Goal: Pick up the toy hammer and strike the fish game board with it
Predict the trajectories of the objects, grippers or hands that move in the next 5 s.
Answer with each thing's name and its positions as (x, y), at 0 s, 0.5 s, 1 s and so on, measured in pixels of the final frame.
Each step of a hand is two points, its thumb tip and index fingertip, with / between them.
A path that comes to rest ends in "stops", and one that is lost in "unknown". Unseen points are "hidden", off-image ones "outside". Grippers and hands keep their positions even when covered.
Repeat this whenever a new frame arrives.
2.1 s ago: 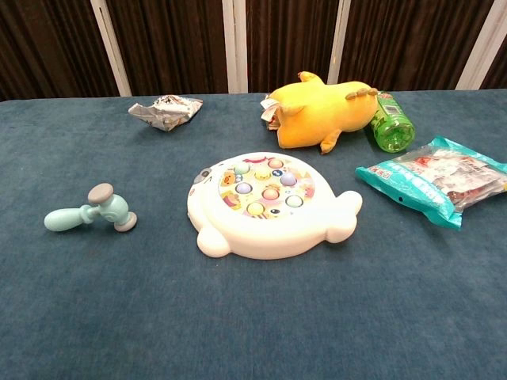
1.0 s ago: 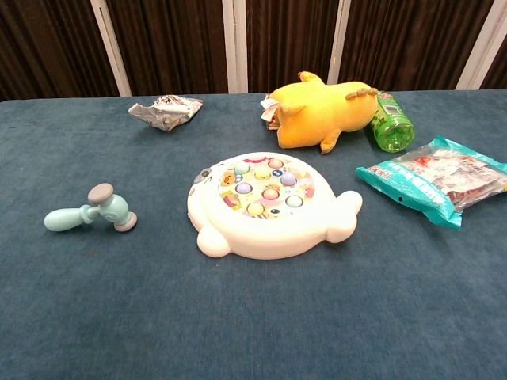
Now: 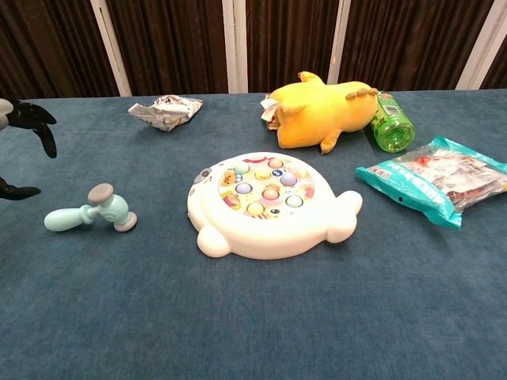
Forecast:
light blue toy hammer: (94, 211) (94, 211) (95, 211) (94, 211) (94, 211) (95, 209) (96, 201) (93, 168) (107, 141) (144, 121) (186, 125)
left robot hand: (40, 191)/(53, 157) (77, 206)/(84, 189) (86, 213)/(91, 199) (94, 216)/(97, 201) (98, 218)/(101, 202) (99, 217)/(102, 200) (99, 207)/(100, 193) (99, 175)/(93, 163) (113, 149)/(106, 136) (150, 128)/(142, 116) (193, 131)/(185, 120)

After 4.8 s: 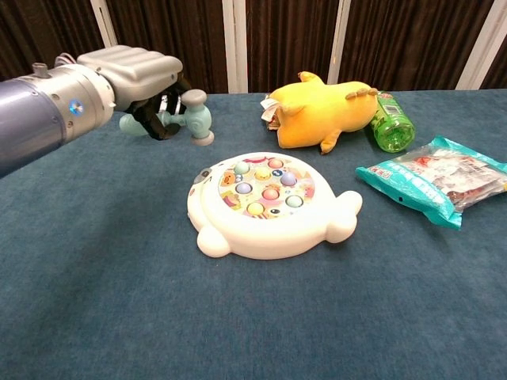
light blue toy hammer: (171, 120) (209, 132) (220, 146) (220, 139) (226, 135) (237, 141) (239, 149) (237, 148) (194, 118) (93, 160) (82, 190)
left robot hand: (177, 126)/(170, 115) (216, 139)/(208, 127) (226, 152)/(216, 141) (226, 145)/(218, 133) (233, 142)/(224, 130) (243, 148)/(234, 136) (244, 157)/(236, 145) (243, 156)/(234, 143) (199, 125)/(191, 112) (97, 168)/(92, 155) (87, 198)/(82, 185)

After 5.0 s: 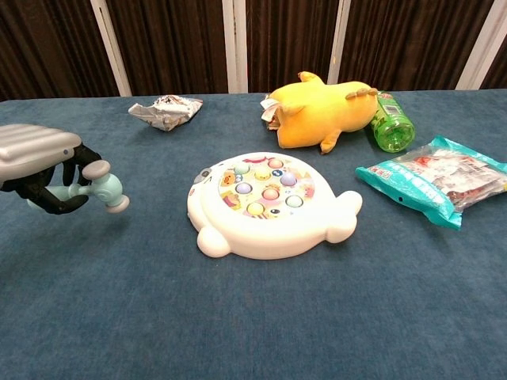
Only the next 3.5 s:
light blue toy hammer: (82, 190) (92, 203) (99, 212) stops
left robot hand: (87, 198)/(82, 185) (98, 211)/(93, 199) (104, 220)/(100, 207) (102, 222)/(101, 208) (95, 241)/(113, 196) (90, 228)/(113, 182) outside outside

